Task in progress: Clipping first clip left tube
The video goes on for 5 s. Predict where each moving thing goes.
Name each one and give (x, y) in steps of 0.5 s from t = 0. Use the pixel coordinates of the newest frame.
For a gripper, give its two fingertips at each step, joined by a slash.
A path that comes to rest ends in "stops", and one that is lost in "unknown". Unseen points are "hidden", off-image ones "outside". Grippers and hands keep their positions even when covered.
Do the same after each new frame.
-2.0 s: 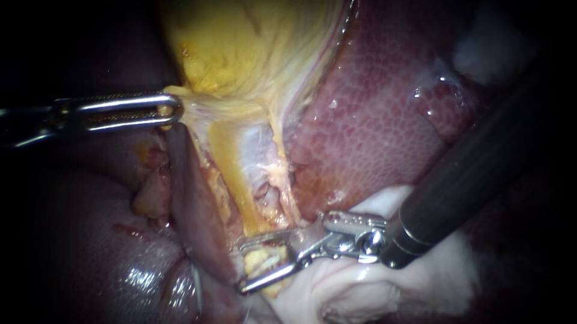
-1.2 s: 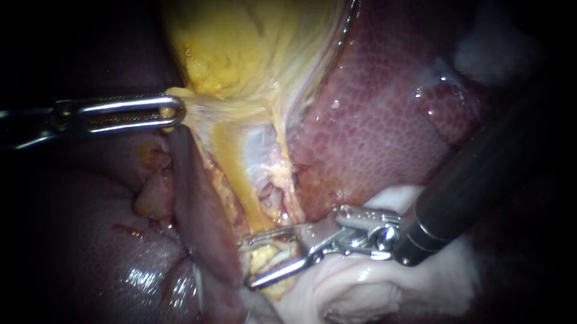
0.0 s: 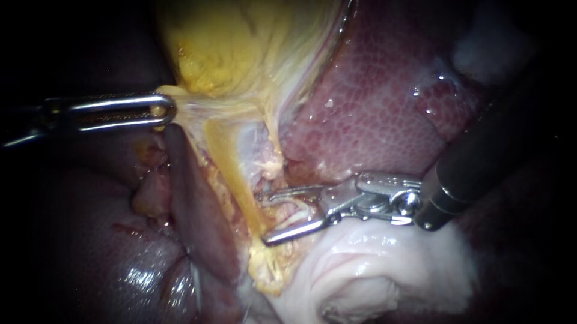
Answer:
white surgical clip: (290, 215) (274, 229) (283, 247) (280, 253) (256, 257) (261, 264) (262, 244) (253, 246) (250, 255) (247, 264) (245, 257)
yellow cystic duct: (237, 186) (233, 186) (232, 189) (230, 189) (224, 189) (222, 192) (226, 184) (226, 184) (221, 188) (216, 192) (215, 188)
right gripper: (265, 242)/(259, 199) (246, 257)/(245, 212) (257, 278)/(255, 231) (255, 285)/(253, 237) (232, 286)/(231, 241) (236, 293)/(235, 248) (240, 271)/(238, 229) (229, 272)/(230, 230) (228, 282)/(228, 240) (227, 292)/(225, 249) (223, 283)/(224, 242)

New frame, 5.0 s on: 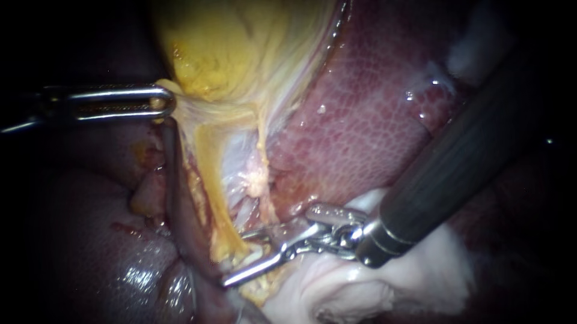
white surgical clip: (245, 257) (284, 235) (285, 224) (288, 209) (273, 218) (269, 237) (264, 249) (252, 253) (253, 258) (241, 269) (234, 267)
yellow cystic duct: (215, 188) (230, 183) (232, 182) (233, 181) (231, 181) (229, 183) (227, 185) (219, 186) (215, 190) stops
right gripper: (223, 283)/(224, 242) (261, 266)/(256, 220) (260, 256)/(257, 210) (267, 238)/(258, 194) (248, 248)/(244, 203) (246, 269)/(243, 223) (243, 281)/(240, 234) (230, 283)/(230, 239) (231, 287)/(229, 244) (221, 298)/(220, 255) (213, 296)/(214, 252)

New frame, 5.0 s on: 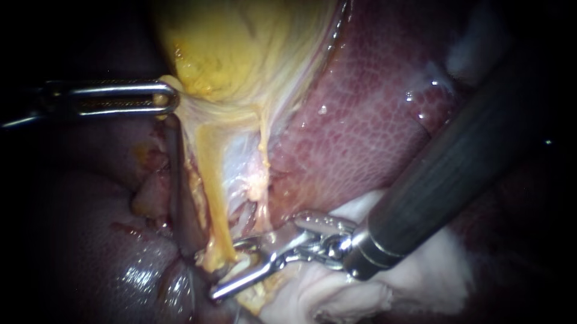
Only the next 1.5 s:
white surgical clip: (234, 267) (230, 262) (227, 259) (225, 255)
right gripper: (213, 296)/(214, 252) (208, 287)/(210, 248) (204, 275)/(206, 249) (201, 263)/(202, 250)

